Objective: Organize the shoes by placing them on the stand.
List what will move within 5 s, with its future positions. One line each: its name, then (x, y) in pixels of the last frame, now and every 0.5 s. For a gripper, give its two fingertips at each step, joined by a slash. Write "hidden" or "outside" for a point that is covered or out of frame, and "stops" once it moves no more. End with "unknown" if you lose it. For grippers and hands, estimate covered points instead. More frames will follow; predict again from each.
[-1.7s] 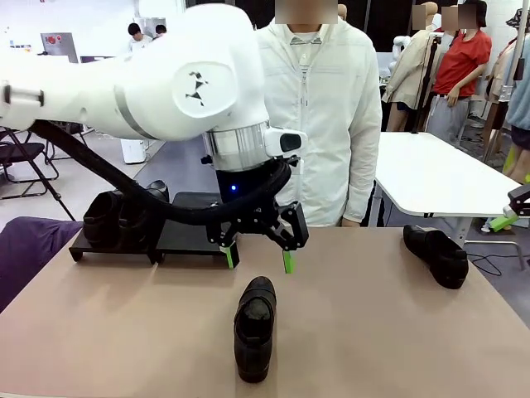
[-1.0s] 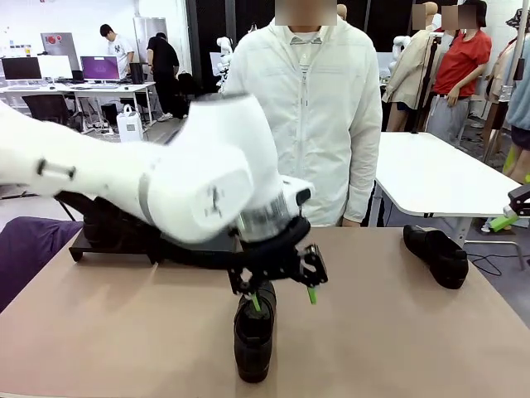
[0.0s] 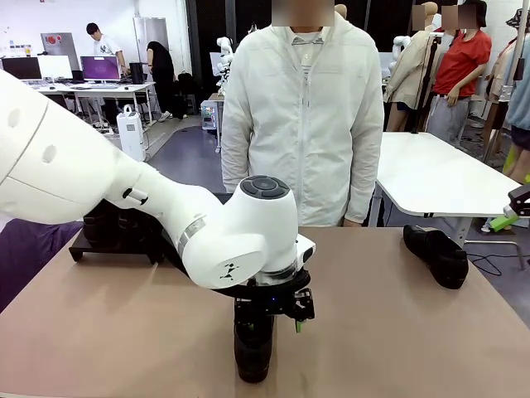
black leather shoe: (255, 329) (255, 329) (235, 321) (201, 306) (166, 292) (151, 295) (151, 284) (148, 216) (168, 200) (181, 210) (185, 214)
robot's left gripper: (296, 324)/(255, 326) (288, 324)/(266, 325) (274, 324)/(272, 324) (267, 314)/(265, 314) (189, 281)/(187, 281) (167, 282)/(165, 282) (168, 278)/(167, 278) (165, 198)/(163, 198) (178, 192)/(177, 191) (190, 204)/(189, 204) (195, 209)/(194, 208)

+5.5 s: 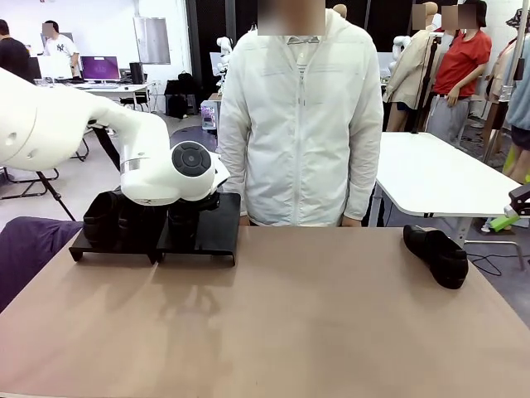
robot's left gripper: (199, 208)/(187, 205) (196, 187)/(166, 181) (208, 206)/(178, 196) (205, 225)/(183, 226) (83, 267)/(62, 277) (98, 250)/(77, 259) stops
robot's right gripper: outside/(495, 229) outside/(495, 229) outside/(495, 229) outside/(495, 229) outside/(495, 229) outside/(495, 229) outside/(495, 229) outside/(491, 235) (472, 246)/(432, 239) (467, 242)/(429, 237) (449, 236)/(415, 232)

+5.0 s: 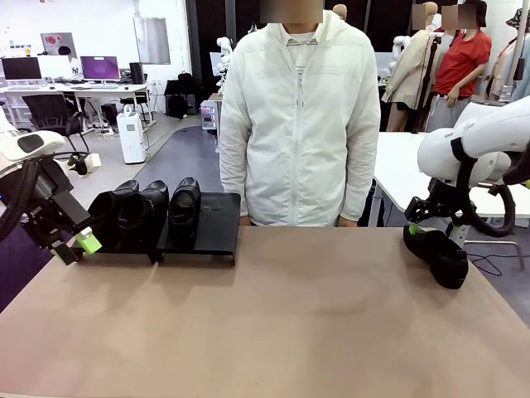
black leather shoe: (436, 255) (436, 255) (436, 255) (436, 255) (454, 255) (472, 255) (489, 255) (468, 265) (370, 293) (304, 309) (289, 317)
robot's right gripper: (449, 236)/(415, 232) (448, 241)/(415, 237) (448, 252)/(415, 248) (439, 255)/(421, 253) (431, 254)/(429, 254) (448, 230)/(447, 230) (492, 247)/(491, 247) (491, 254)/(489, 253) (355, 297)/(354, 298) (295, 305)/(293, 304) (272, 315)/(271, 315)

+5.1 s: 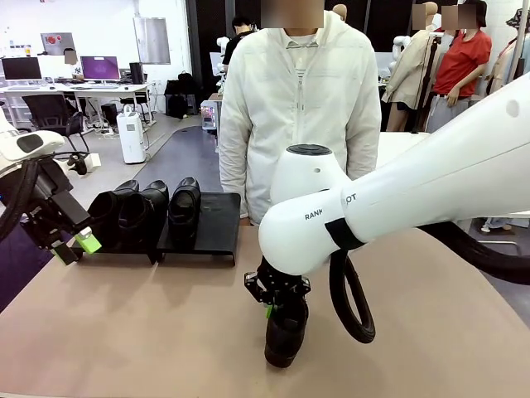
robot's left gripper: (94, 251)/(74, 260) (94, 251)/(74, 260) (94, 251)/(74, 260) (94, 251)/(74, 260) (94, 251)/(74, 260) (94, 251)/(74, 260) (151, 239)/(123, 243) (268, 255)/(228, 248) (279, 258)/(238, 253) (289, 289)/(247, 292) (284, 321)/(242, 324)
robot's right gripper: (271, 315)/(269, 315) (283, 294)/(261, 292) (434, 281)/(394, 270) outside/(494, 269) (519, 298)/(481, 271) stops

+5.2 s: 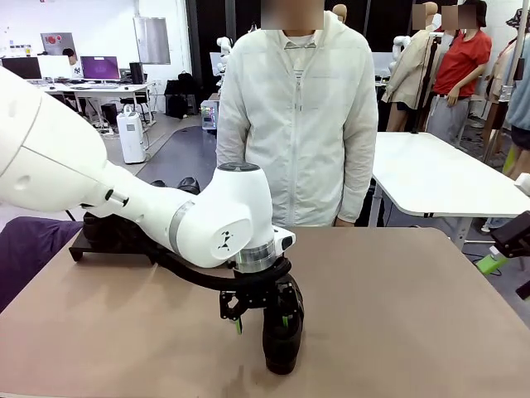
black leather shoe: (283, 323) (283, 323) (282, 323) (279, 315) (251, 285) (223, 254) (221, 238) (228, 223) (217, 199) (217, 199) (214, 209)
robot's left gripper: (284, 324)/(242, 326) (275, 319)/(245, 322) (267, 313)/(257, 314) (269, 304)/(267, 304) (261, 254)/(260, 254) (193, 232)/(192, 232) (215, 233)/(214, 233) (211, 218)/(210, 218) (199, 192)/(198, 192) (205, 195)/(204, 195) (208, 197)/(202, 198)

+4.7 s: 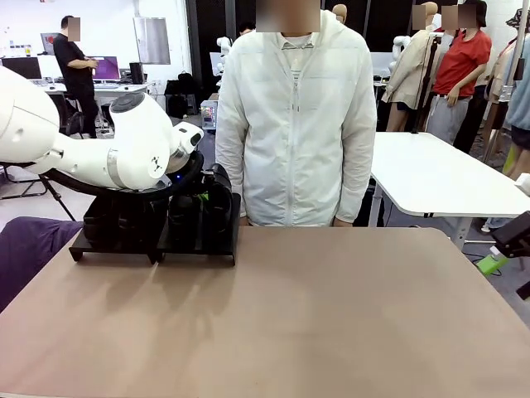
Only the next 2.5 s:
black leather shoe: (218, 201) (212, 214) stops
robot's left gripper: (205, 196)/(204, 197) (211, 195)/(199, 198) (221, 184)/(193, 189) (196, 196)/(164, 207) (77, 252)/(59, 269) (75, 266)/(58, 283)

